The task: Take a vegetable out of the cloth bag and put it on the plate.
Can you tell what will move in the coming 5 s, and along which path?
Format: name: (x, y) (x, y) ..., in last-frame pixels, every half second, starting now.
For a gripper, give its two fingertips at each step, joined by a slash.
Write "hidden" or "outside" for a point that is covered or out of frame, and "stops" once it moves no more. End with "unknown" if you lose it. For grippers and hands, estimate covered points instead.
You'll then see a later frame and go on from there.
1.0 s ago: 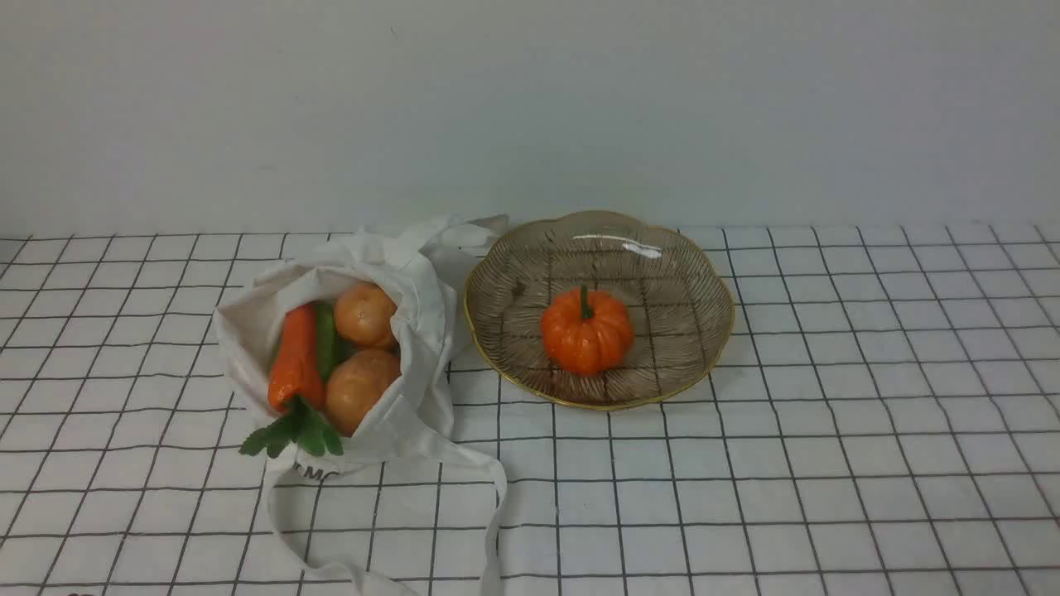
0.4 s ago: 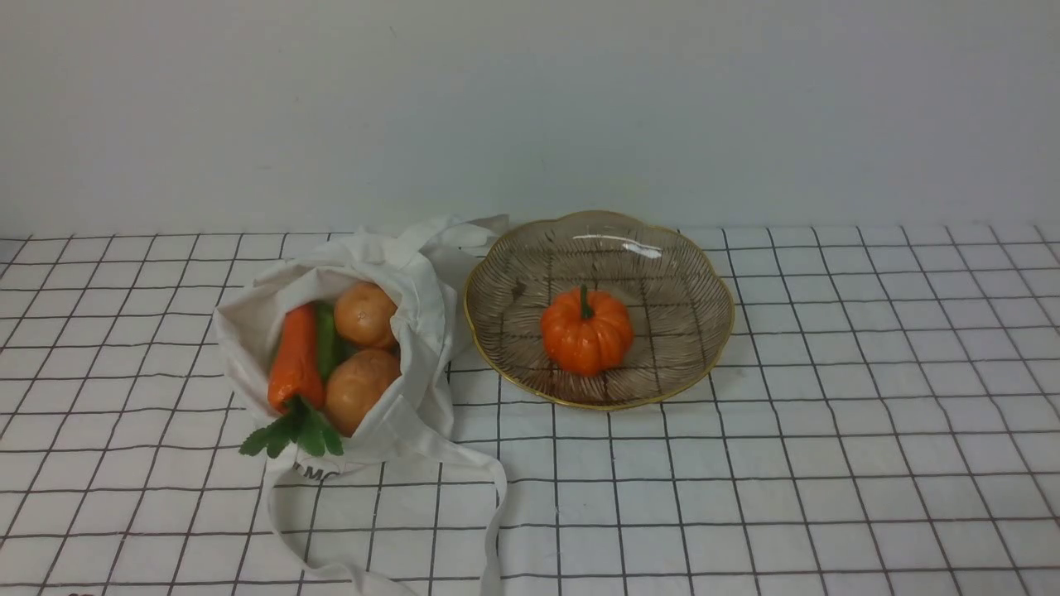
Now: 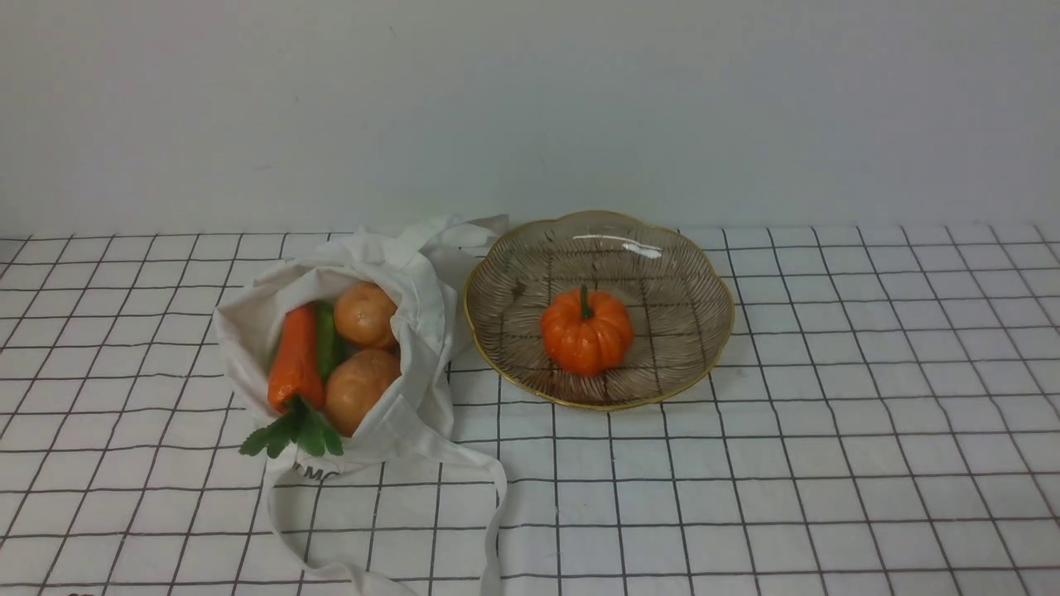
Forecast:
orange carrot with green leaves: (295, 377) (295, 377) (295, 377) (295, 377) (295, 377) (295, 377) (291, 382) (205, 368) (452, 351) (648, 308) (633, 336)
small orange pumpkin: (586, 331) (586, 331) (586, 331) (586, 331) (586, 331) (586, 331) (586, 331) (586, 331) (586, 331) (585, 331) (565, 326)
robot's left gripper: outside outside outside (170, 572)/(170, 572) (205, 508)/(205, 508) (284, 349)/(312, 348) (289, 365)/(330, 365) (222, 340)/(266, 344) (453, 325)/(493, 328) (647, 287)/(681, 296) (637, 271)/(691, 284)

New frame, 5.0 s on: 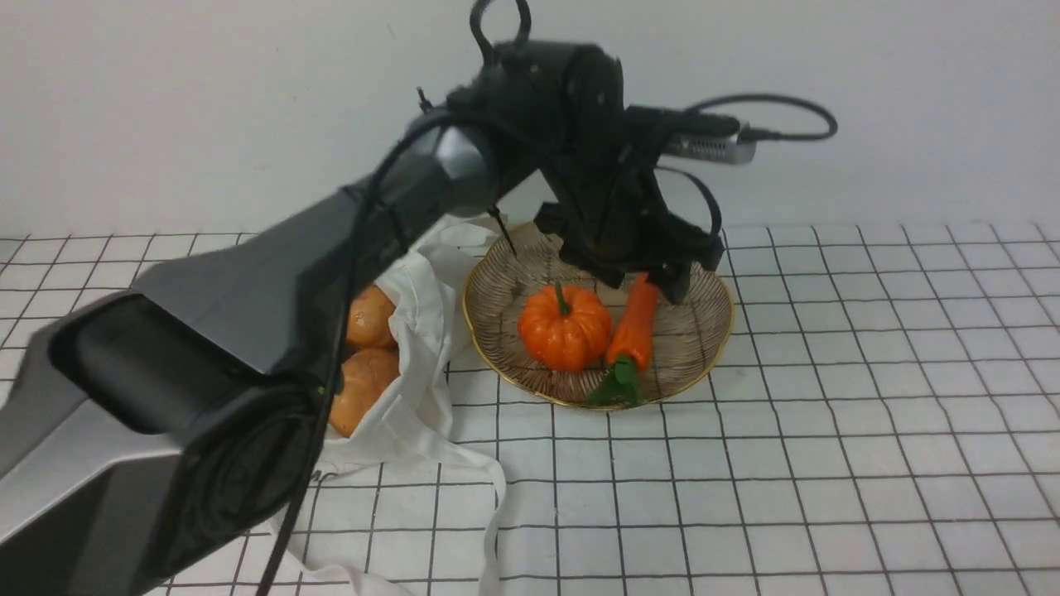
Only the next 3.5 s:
robot's left gripper: (637, 271)/(691, 284) outside (347, 322)/(347, 322) (281, 466)/(281, 466) (278, 495)/(278, 495) (163, 518)/(163, 518) outside outside

